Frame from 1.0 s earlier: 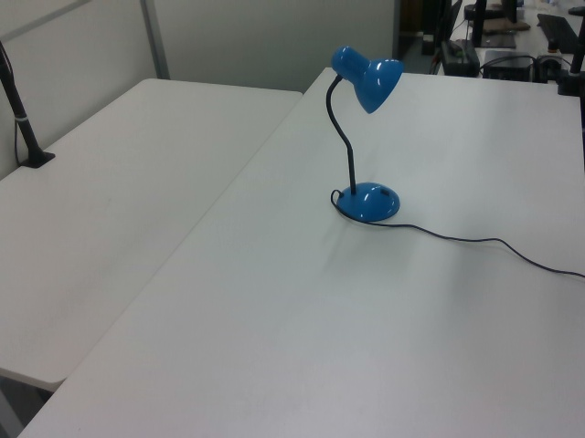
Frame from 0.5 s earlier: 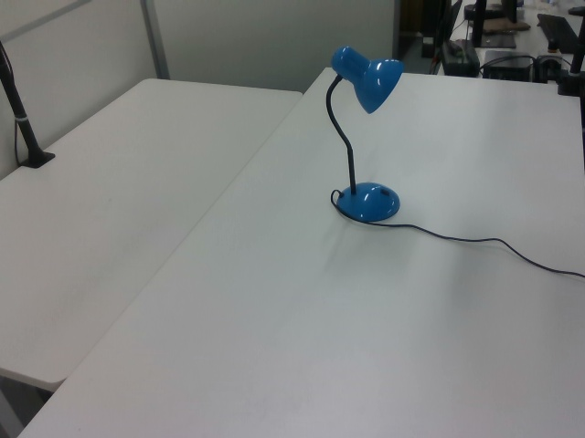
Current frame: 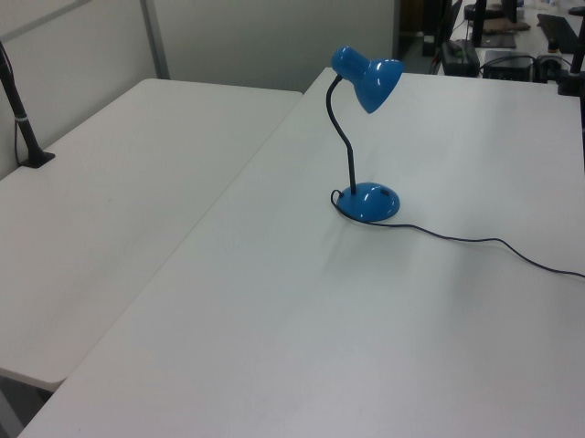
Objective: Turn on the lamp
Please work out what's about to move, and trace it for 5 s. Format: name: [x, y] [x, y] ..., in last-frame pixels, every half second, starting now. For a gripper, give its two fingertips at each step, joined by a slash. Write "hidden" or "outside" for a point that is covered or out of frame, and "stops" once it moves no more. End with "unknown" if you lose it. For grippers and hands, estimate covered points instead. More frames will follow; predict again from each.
gripper: [438, 43]/[429, 56] [472, 47]/[477, 58] [499, 84]/[504, 92] [472, 134]/[473, 134] [418, 158]/[418, 158] [395, 183]/[395, 183] [389, 188]/[388, 188] [383, 188]/[383, 188] [382, 189]/[382, 189] [418, 185]/[418, 186] [487, 132]/[487, 132]

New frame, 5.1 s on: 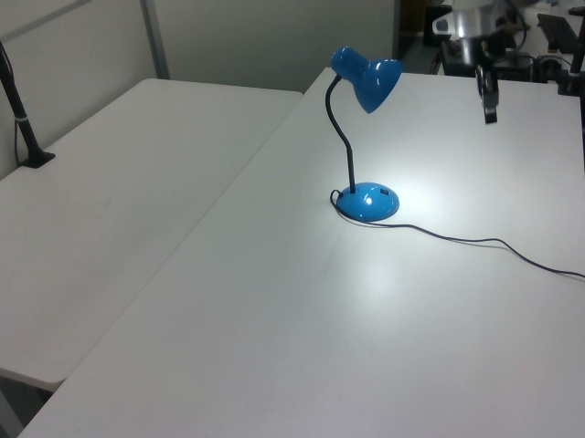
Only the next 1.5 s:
gripper: [491, 122]/[491, 123] [477, 57]/[480, 65] [456, 37]/[454, 50] [442, 43]/[433, 57]

